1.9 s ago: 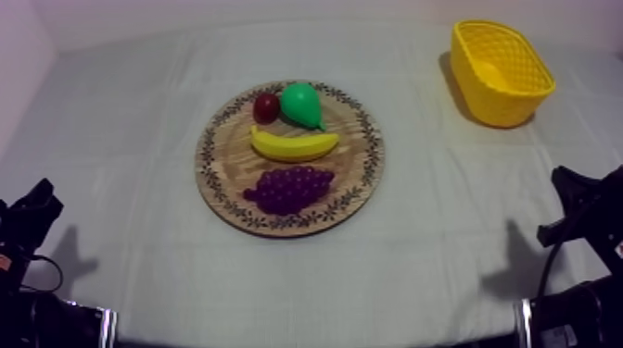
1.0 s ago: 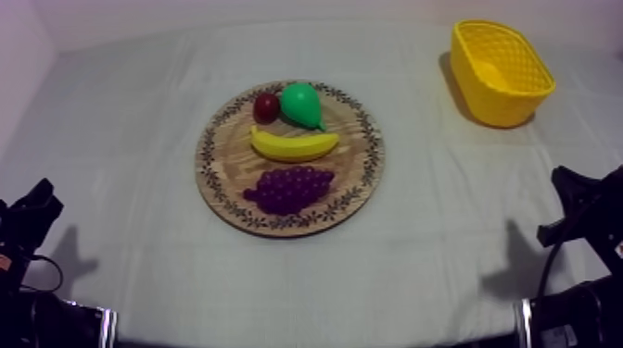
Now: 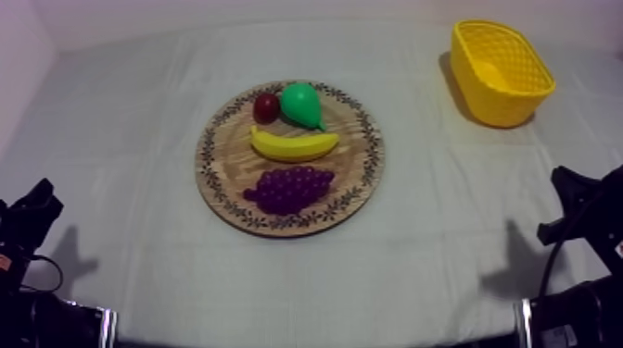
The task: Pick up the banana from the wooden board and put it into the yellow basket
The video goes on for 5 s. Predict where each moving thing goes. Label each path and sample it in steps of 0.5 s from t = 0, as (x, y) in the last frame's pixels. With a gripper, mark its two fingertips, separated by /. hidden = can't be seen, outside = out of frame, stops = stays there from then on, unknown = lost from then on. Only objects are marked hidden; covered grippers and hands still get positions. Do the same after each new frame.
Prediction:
robot's right gripper: (556, 172)/(557, 172) (558, 151)/(559, 150) (548, 77)/(548, 76) (489, 12)/(489, 11) outside (349, 31)/(350, 27) (324, 67)/(339, 21) (313, 92)/(324, 39) (291, 123)/(301, 78) (281, 135)/(291, 96) (285, 162)/(293, 127)

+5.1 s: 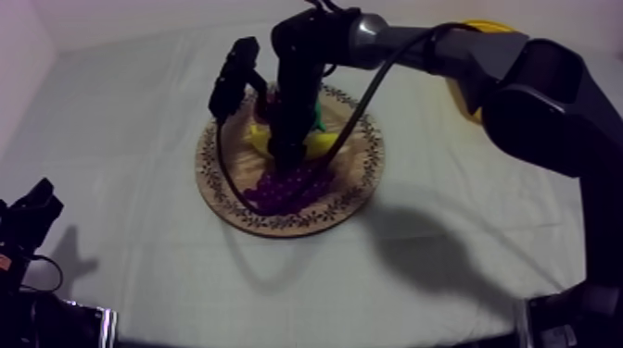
yellow banana: (294, 146) (294, 141) (325, 101) (417, 6) (474, 22) (519, 39) (510, 62) (499, 83) stops
robot's right gripper: (284, 165)/(292, 131) (285, 152)/(288, 135) (306, 117)/(309, 100) outside outside (503, 28)/(518, 29) (492, 42)/(520, 41) (520, 27)/(546, 27) (565, 66)/(567, 66) (578, 129)/(579, 128) (563, 178)/(564, 178)

